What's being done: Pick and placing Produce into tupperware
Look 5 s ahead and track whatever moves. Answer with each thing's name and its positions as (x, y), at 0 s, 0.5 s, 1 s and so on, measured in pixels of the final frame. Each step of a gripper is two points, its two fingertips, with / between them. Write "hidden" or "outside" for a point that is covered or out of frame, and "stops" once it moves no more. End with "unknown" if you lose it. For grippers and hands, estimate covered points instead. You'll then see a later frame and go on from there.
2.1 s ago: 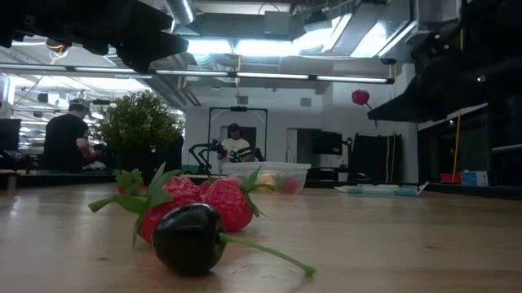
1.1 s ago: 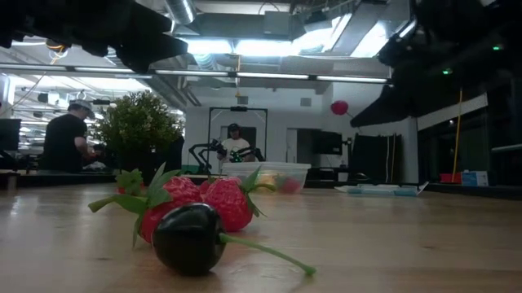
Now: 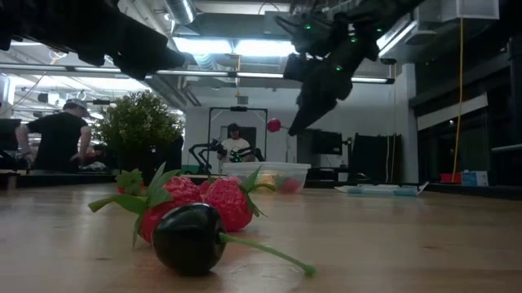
red cherry: (274, 125) (258, 143) (254, 148) (255, 150) (253, 152) (251, 156) (251, 161) (252, 170) (248, 175) (245, 176) (244, 177)
robot's left gripper: (183, 61)/(165, 45) (183, 61)/(165, 45) (182, 64)/(164, 49) (188, 68)/(173, 56) (188, 69)/(173, 56) (186, 74)/(171, 63) stops
robot's right gripper: (291, 135)/(291, 135) (270, 149)/(270, 149) (270, 154)/(270, 154) (271, 156)/(271, 156) (268, 155)/(268, 155) (256, 157)/(256, 157) (268, 164)/(268, 164) (268, 173)/(268, 173) (267, 173)/(267, 173) (259, 160)/(259, 161) (272, 145)/(273, 148)

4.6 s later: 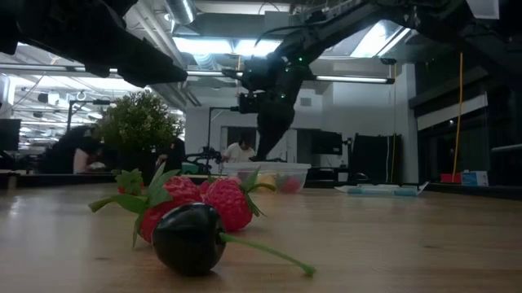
robot's left gripper: (186, 77)/(171, 66) (186, 77)/(171, 66) (188, 78)/(176, 68) (189, 74)/(178, 62) (191, 73)/(182, 57) (185, 98)/(177, 96) (139, 128)/(121, 133) (120, 161)/(91, 171) (137, 162)/(108, 173) (142, 167)/(113, 176) (138, 187)/(107, 196)
robot's right gripper: (259, 159)/(259, 160) (270, 137)/(271, 141) (287, 82)/(286, 88) (343, 67)/(339, 74) (366, 83)/(359, 88) (368, 88)/(361, 94) stops

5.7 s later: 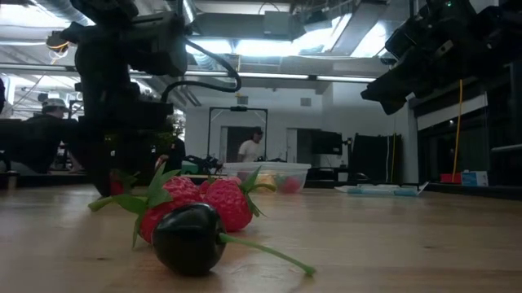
leafy red strawberry: (122, 184) (122, 184) (134, 171) (156, 92) (183, 72) (200, 52) (197, 73) (203, 97) (229, 113) (251, 123) (256, 127)
robot's left gripper: (129, 190)/(109, 196) (128, 189)/(114, 193) (137, 177)/(123, 179) (168, 96)/(159, 92) (193, 76)/(185, 70) (211, 54)/(203, 47) (207, 73)/(204, 67) (211, 98)/(212, 95) (236, 116)/(237, 114) (261, 132)/(260, 133) (264, 126)/(264, 126)
robot's right gripper: (368, 88)/(362, 95) (368, 88)/(362, 95) (369, 90)/(362, 97) (369, 91)/(363, 98) (369, 91)/(363, 98) (369, 91)/(363, 98) (369, 91)/(363, 98) (368, 90)/(363, 98) (368, 112)/(362, 119) (362, 114)/(357, 120) (362, 113)/(356, 120)

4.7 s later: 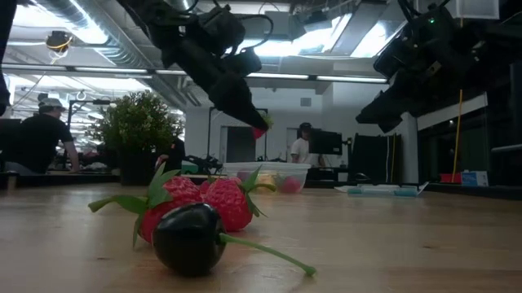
leafy red strawberry: (259, 127) (253, 128) (249, 128) (255, 139) (259, 157) (259, 169) (259, 172) (258, 176) stops
robot's left gripper: (266, 128)/(266, 128) (260, 129)/(260, 128) (254, 131)/(254, 130) (263, 138)/(263, 137) (263, 161)/(264, 160) (259, 167)/(260, 168) (264, 163)/(266, 165) (247, 119)/(250, 118) (232, 91)/(234, 83) (217, 84)/(213, 73) (203, 96)/(196, 85)
robot's right gripper: (362, 114)/(357, 120) (360, 110)/(355, 117) (354, 99)/(349, 106) (351, 92)/(345, 97) (351, 93)/(346, 99) (351, 93)/(346, 99) (351, 93)/(346, 99) (351, 93)/(346, 99) (352, 93)/(346, 99) (357, 87)/(350, 94) (360, 74)/(352, 82)

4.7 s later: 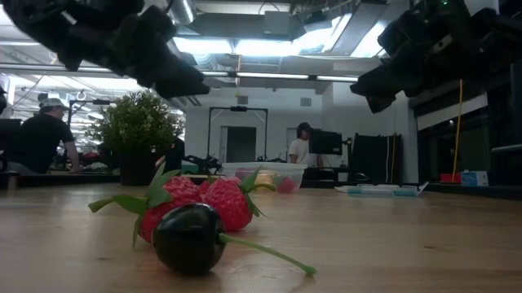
small red berry: (206, 188) (206, 188) (206, 188) (206, 188) (206, 188) (206, 188) (206, 188) (206, 188) (205, 186) (207, 167) (224, 118)
robot's left gripper: (209, 90)/(203, 79) (203, 95)/(195, 83) (203, 97)/(195, 85) (192, 122)/(187, 118) (202, 155)/(196, 157) (211, 178)/(204, 183) (209, 185)/(202, 188) (211, 187)/(206, 189) (206, 192)/(203, 193) (209, 171)/(207, 171) (232, 114)/(230, 111)

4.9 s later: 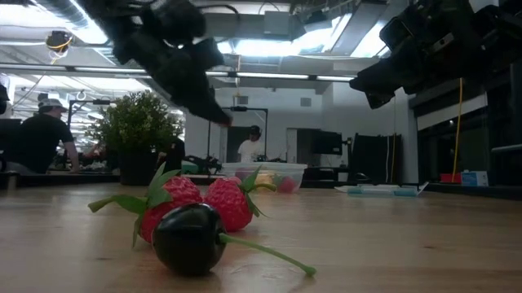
small red berry: (224, 120) (223, 108) (221, 95) (219, 83) (229, 103) (241, 120) (263, 138) (272, 148) (274, 147) (275, 146) (272, 164)
robot's left gripper: (229, 124)/(227, 122) (229, 81)/(226, 76) (219, 71)/(212, 65) (227, 84)/(224, 80) (226, 97)/(224, 94) (247, 124)/(246, 121) (267, 140)/(267, 138) (274, 152)/(275, 151) (276, 151)/(276, 150) (277, 150)/(278, 148) (276, 167)/(277, 165)

